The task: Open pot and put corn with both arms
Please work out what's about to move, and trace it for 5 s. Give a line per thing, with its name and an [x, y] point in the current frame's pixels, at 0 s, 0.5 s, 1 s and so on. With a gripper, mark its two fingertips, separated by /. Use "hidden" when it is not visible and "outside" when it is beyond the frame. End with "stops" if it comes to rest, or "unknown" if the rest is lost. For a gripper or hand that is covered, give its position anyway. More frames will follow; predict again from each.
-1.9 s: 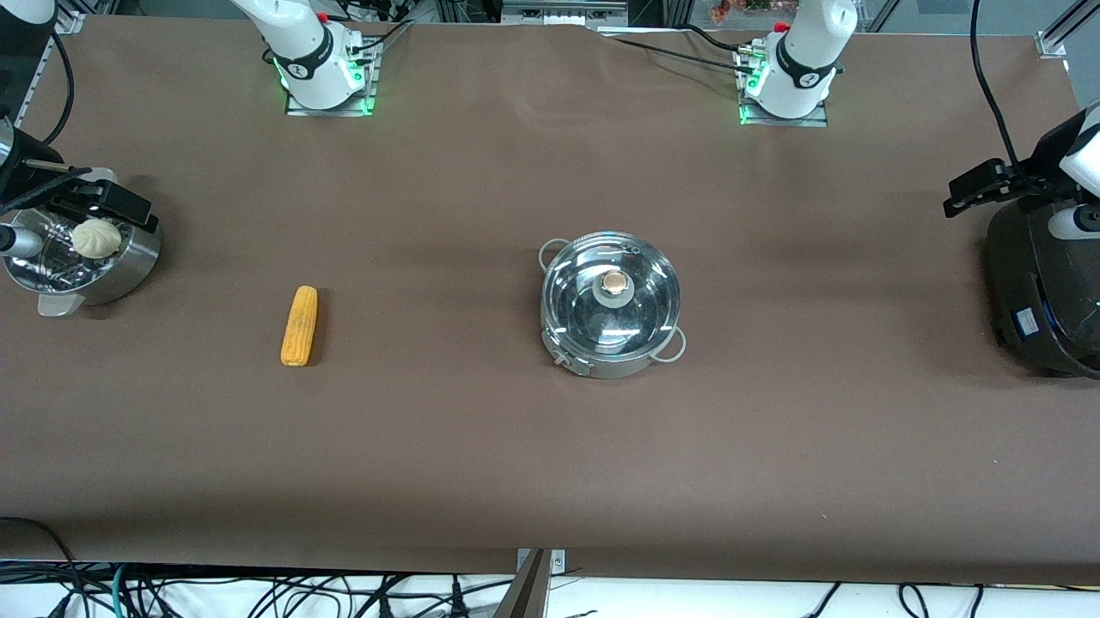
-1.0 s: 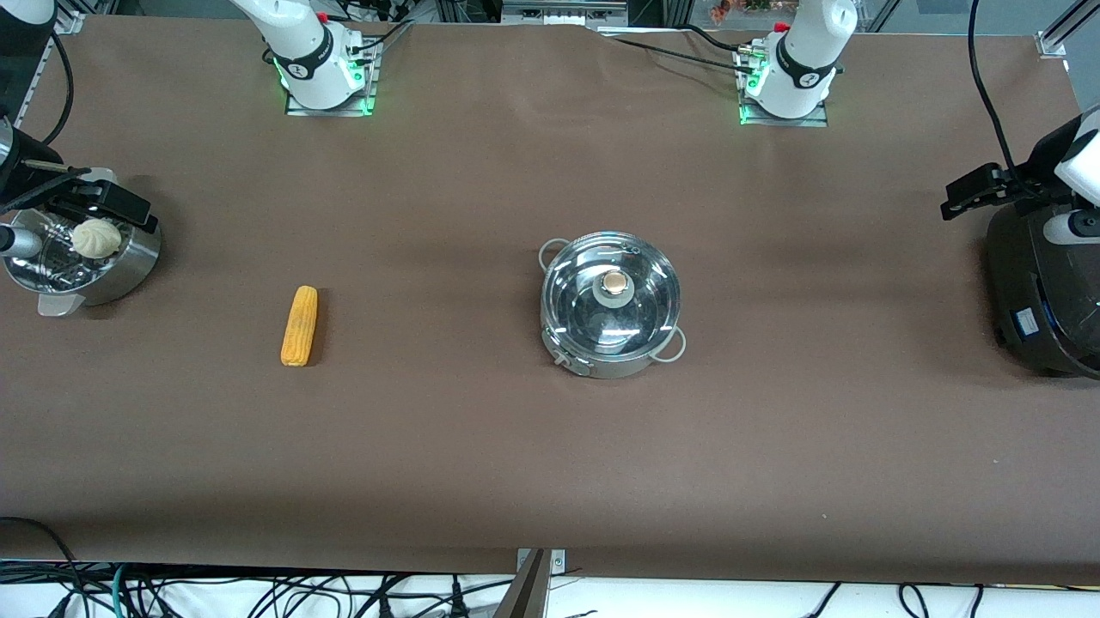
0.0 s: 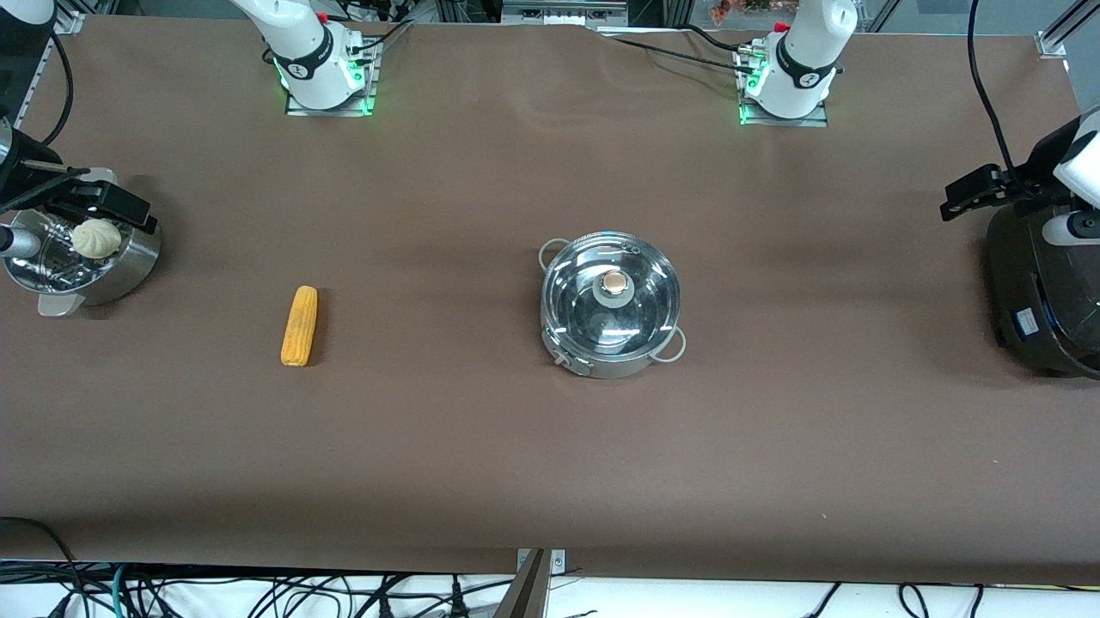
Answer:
robot's left gripper: [945, 213]/[1014, 211] [945, 213]/[1014, 211] [939, 213]/[1009, 212] [927, 216]/[995, 215] [881, 217]/[948, 214] [733, 236]/[795, 230] [625, 269]/[678, 262] [599, 287]/[649, 280] [589, 286]/[637, 278] stops
robot's right gripper: [85, 219]/[150, 228] [85, 219]/[150, 228] [85, 219]/[149, 228] [84, 219]/[149, 229] [78, 233]/[141, 244] [119, 270]/[177, 280] [149, 302]/[204, 310] [183, 318]/[234, 326] [225, 332]/[272, 338] [251, 336]/[296, 341] [275, 341]/[318, 345]

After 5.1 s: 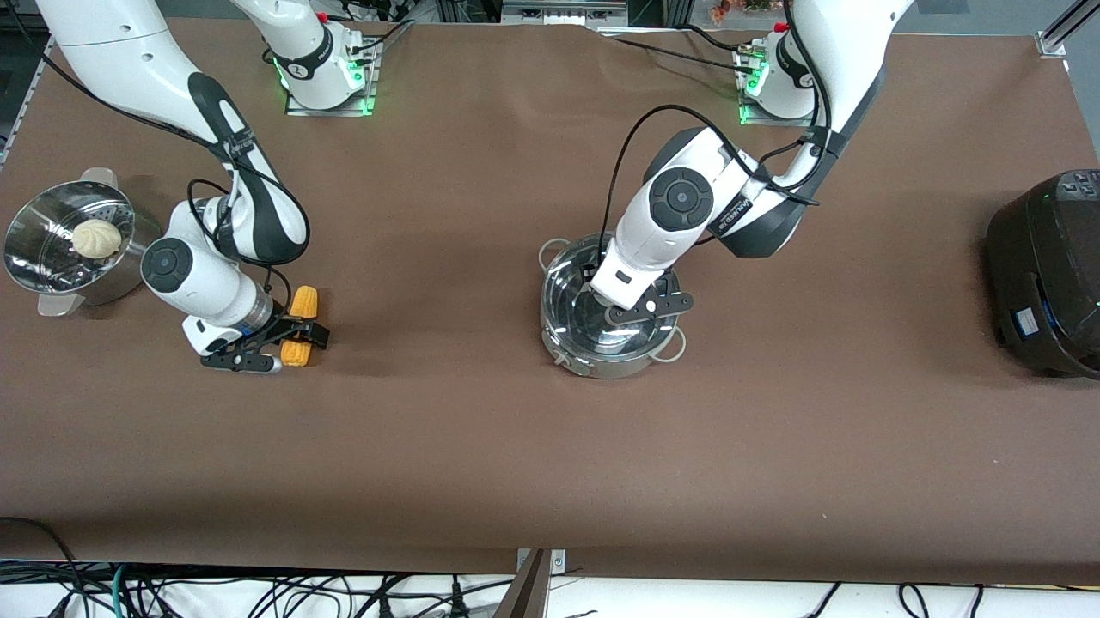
yellow corn cob: [299, 326] [299, 326] [301, 326] [298, 326] [296, 326] [282, 324] [272, 323] [268, 323] [261, 322] [259, 318] [337, 294]
glass pot lid with knob: [612, 294] [612, 294] [612, 294] [612, 294] [612, 294] [612, 294] [612, 294] [612, 294] [618, 291] [655, 283] [722, 299]
robot's left gripper: [591, 288]/[632, 281] [594, 287]/[635, 280] [595, 287]/[636, 279] [596, 287]/[636, 280] [597, 288]/[634, 280] [597, 288]/[633, 281] [598, 287]/[628, 282] [599, 287]/[626, 282] [603, 285]/[630, 280] [641, 270]/[670, 264] [705, 285]/[735, 282]
robot's right gripper: [278, 341]/[321, 345] [280, 339]/[322, 343] [282, 333]/[324, 335] [281, 337]/[308, 336] [285, 337]/[305, 337] [276, 339]/[292, 339] [259, 334]/[276, 334] [257, 336]/[274, 335] [253, 334]/[270, 334] [245, 331]/[264, 330] [324, 308]/[343, 309]

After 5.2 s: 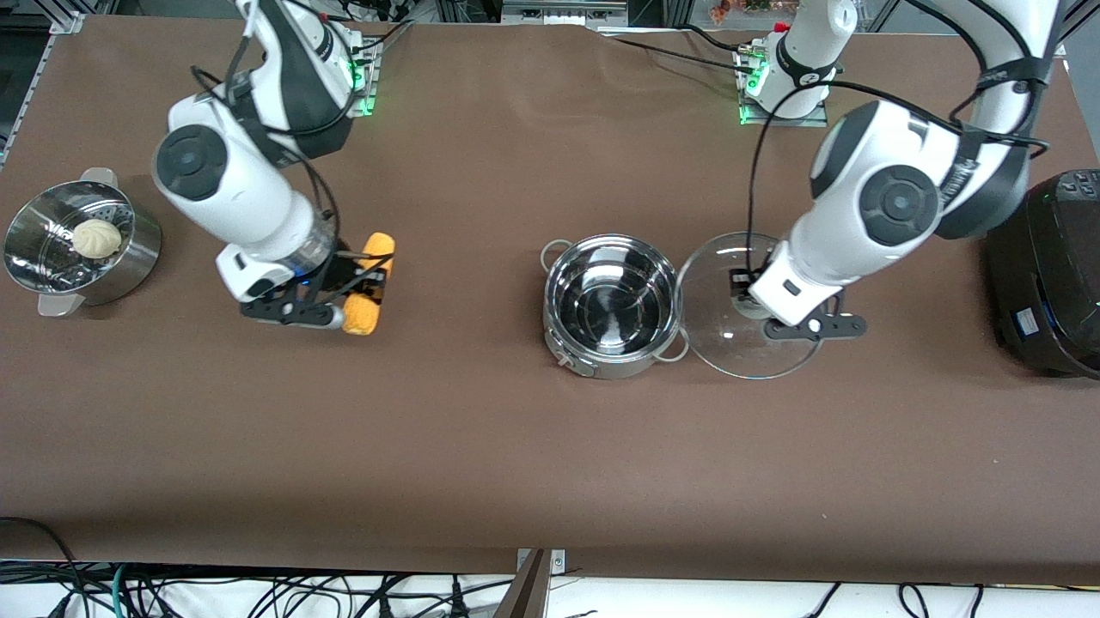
yellow corn cob: [369, 285] [449, 276] [528, 268] [595, 266] [604, 292] [602, 307] [597, 307] [593, 308] stops
glass pot lid with knob: [749, 306] [779, 314] [809, 323] [831, 329] [819, 327] stops
robot's left gripper: [743, 295]/[774, 294] [815, 311]/[845, 315] [855, 317]/[882, 323] [829, 319]/[855, 324] [820, 317]/[845, 322] [817, 316]/[840, 321] [812, 314]/[852, 323] [845, 299]/[895, 309] [925, 268]/[984, 271] [935, 240]/[1000, 226] [938, 228]/[1009, 214]
robot's right gripper: [359, 297]/[378, 300] [480, 263]/[499, 265] [548, 254]/[567, 255] [592, 265]/[611, 266] [595, 297]/[614, 297] [598, 314]/[617, 313] [589, 311]/[607, 309] [587, 312]/[605, 310] [574, 308]/[622, 300] [559, 305]/[611, 299] [496, 327]/[553, 327]

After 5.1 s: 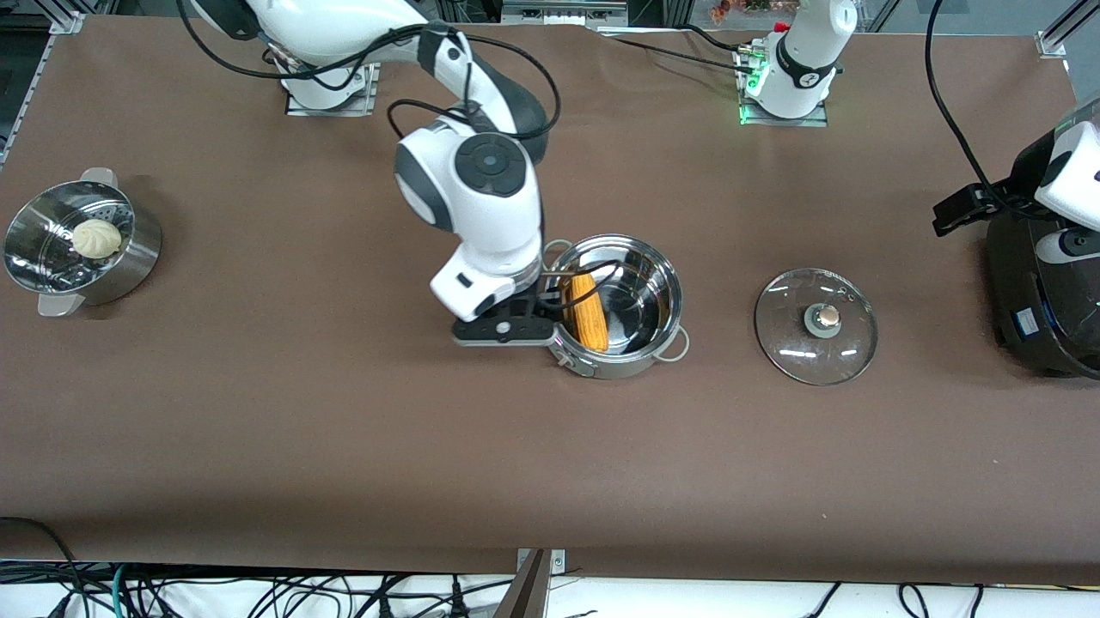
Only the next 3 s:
robot's left gripper: [938, 228]/[1009, 214] [894, 220]/[963, 217] [926, 231]/[993, 228] [912, 245]/[980, 238] [900, 246]/[967, 240] [911, 245]/[977, 238] [923, 244]/[989, 237]
robot's right gripper: [486, 331]/[543, 331] [369, 360]/[431, 367] [247, 364]/[311, 375] [118, 323]/[185, 336] [39, 239]/[108, 251] [72, 190]/[139, 200] [84, 214]/[151, 214]

